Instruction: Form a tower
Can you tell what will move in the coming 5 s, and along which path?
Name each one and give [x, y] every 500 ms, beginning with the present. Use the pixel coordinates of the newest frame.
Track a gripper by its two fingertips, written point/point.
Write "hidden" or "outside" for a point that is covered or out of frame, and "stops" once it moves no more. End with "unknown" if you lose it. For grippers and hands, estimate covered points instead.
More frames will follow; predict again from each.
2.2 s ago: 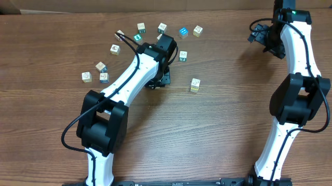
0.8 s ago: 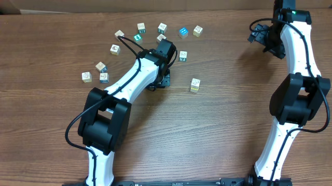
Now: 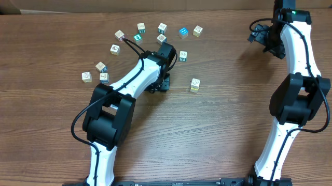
robot's left gripper: [150, 88]/[159, 88] [151, 86]/[159, 86] [150, 85]/[158, 86] [152, 83]/[159, 83] [151, 84]/[159, 84] [151, 84]/[159, 84] [152, 83]/[159, 84] [152, 83]/[159, 83] [152, 84]/[159, 84] [153, 84]/[157, 84] [157, 54]/[163, 54]

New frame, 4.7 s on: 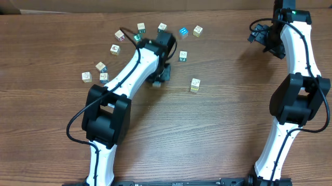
blue X letter block: [157, 83] hidden hidden hidden hidden hidden hidden hidden hidden hidden [196, 80]
robot's left gripper: [154, 77]/[159, 78] [161, 52]/[166, 53] [183, 63]/[188, 64] [190, 70]/[195, 71] [193, 75]/[198, 76] [193, 77]/[198, 78] [193, 77]/[198, 78] [192, 77]/[198, 78] [189, 76]/[202, 78] [162, 61]/[183, 61] [106, 64]/[129, 56]

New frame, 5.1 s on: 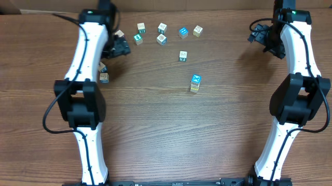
robot's left gripper: [99, 64]/[122, 55] [89, 65]/[111, 54] [89, 65]/[110, 54] [89, 65]/[111, 54] [89, 65]/[110, 54] [89, 65]/[111, 54] [71, 69]/[92, 56] stops
robot's right gripper: [253, 41]/[274, 53] [253, 41]/[274, 53] [253, 41]/[274, 53] [253, 41]/[274, 52] [253, 41]/[274, 52] [253, 41]/[274, 52] [253, 41]/[274, 53] [254, 38]/[276, 49] [250, 33]/[271, 44] [259, 31]/[259, 32] outside

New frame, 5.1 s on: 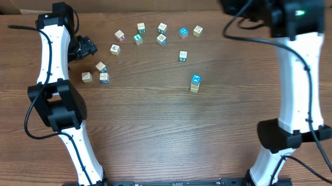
wooden block with teal side: [183, 56] [183, 56] [183, 56] [183, 56] [183, 56] [182, 57] [182, 57] [182, 57] [184, 54] [192, 54] [200, 67]
robot's right gripper: outside/[224, 0] [163, 25]/[182, 23] [165, 41]/[186, 38] [174, 48]/[196, 49] [177, 53]/[189, 53] [179, 53]/[188, 54] [179, 55]/[188, 55] [179, 56]/[188, 56] [180, 54]/[187, 54] [196, 45]/[202, 46] [201, 64]/[206, 66]

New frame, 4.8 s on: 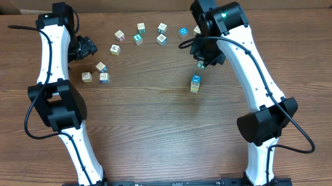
wooden block with teal side: [201, 64] [199, 72] [197, 76] stops
robot's right gripper: [202, 60]/[207, 61] [199, 69]/[204, 71] [198, 72]/[202, 74] [196, 72]/[202, 74] [196, 73]/[202, 75] [195, 72]/[202, 75] [188, 71]/[210, 77] [188, 75]/[210, 82] [189, 78]/[207, 84] stops

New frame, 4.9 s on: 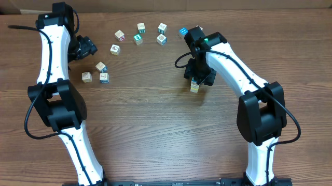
robot's right gripper: [190, 79]/[205, 83] [191, 81]/[205, 85] [195, 82]/[200, 84] [195, 82]/[200, 83] [195, 82]/[201, 83] [195, 82]/[200, 83] [195, 82]/[200, 83] [191, 81]/[204, 83] [188, 69]/[204, 71] [204, 54]/[204, 54] [191, 81]/[191, 81]

